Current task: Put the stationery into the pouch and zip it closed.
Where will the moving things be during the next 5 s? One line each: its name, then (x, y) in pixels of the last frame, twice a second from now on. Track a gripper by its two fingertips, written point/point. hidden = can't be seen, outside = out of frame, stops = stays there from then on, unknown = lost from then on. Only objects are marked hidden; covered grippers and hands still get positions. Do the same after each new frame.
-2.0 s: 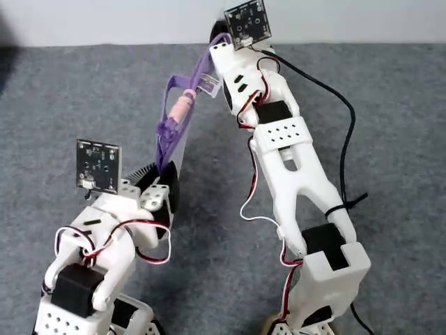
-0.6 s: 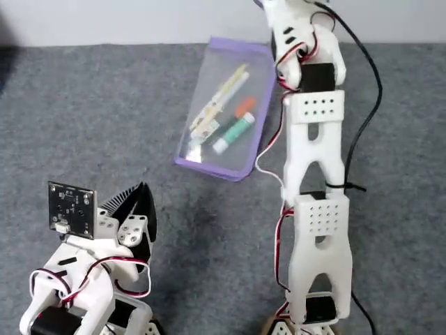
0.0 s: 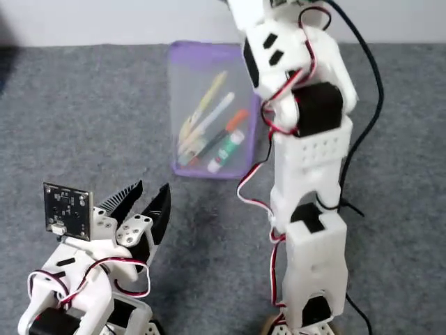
purple mesh zipper pouch: (213, 110) (191, 132) (169, 154) (160, 171) (160, 173) (168, 162) (164, 184) (158, 202) (151, 202) (152, 202) (183, 166)
green and white glue stick: (226, 151) hidden hidden hidden hidden hidden hidden hidden hidden hidden (160, 165)
orange-capped marker: (218, 137) hidden hidden hidden hidden hidden hidden hidden hidden hidden (180, 156)
white and cream pen: (206, 124) hidden hidden hidden hidden hidden hidden hidden hidden hidden (195, 167)
pale yellow pen: (203, 107) hidden hidden hidden hidden hidden hidden hidden hidden hidden (212, 159)
left gripper: (141, 179)/(169, 183) (131, 177)/(159, 178) (121, 174)/(150, 174) (121, 159)/(162, 161) (132, 158)/(172, 156) (151, 161)/(168, 158) (145, 169)/(161, 167) (137, 179)/(152, 177) (126, 193)/(140, 191) (127, 196)/(140, 195) (125, 197)/(158, 201)
right gripper: outside outside (128, 0)/(160, 0) (94, 0)/(124, 0) (90, 7)/(118, 0) (124, 0)/(155, 0) (167, 0)/(197, 0) (208, 2)/(236, 0) (235, 15)/(261, 5) (238, 17)/(265, 6) (279, 19)/(299, 15)

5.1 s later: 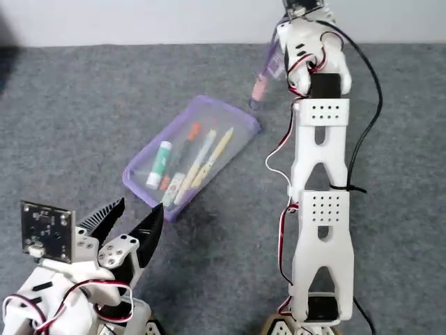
purple mesh zipper pouch: (191, 156) (193, 156) (200, 166) (206, 174) stops
green and white glue stick: (160, 165) (160, 163) (166, 168) (174, 173) stops
orange-capped marker: (180, 156) (181, 149) (190, 157) (197, 166) stops
white and cream pen: (195, 167) (192, 168) (196, 178) (199, 186) stops
pale yellow pen: (212, 159) (211, 162) (217, 174) (220, 187) stops
left gripper: (124, 198)/(162, 202) (106, 196)/(143, 196) (93, 198)/(127, 194) (96, 201)/(122, 198) (100, 204)/(123, 201) (108, 205)/(127, 202) (122, 203)/(135, 201) (137, 202)/(142, 200) (132, 206)/(138, 204) (128, 210)/(133, 208) (124, 213)/(130, 211)
right gripper: (289, 20)/(307, 17) (309, 31)/(329, 34) (327, 74)/(346, 77) (333, 146)/(351, 147) (321, 194)/(336, 193) (311, 222)/(324, 220) (313, 226)/(324, 225) (315, 230)/(323, 230) (315, 235)/(322, 235) (314, 239)/(321, 239) (314, 242)/(321, 242)

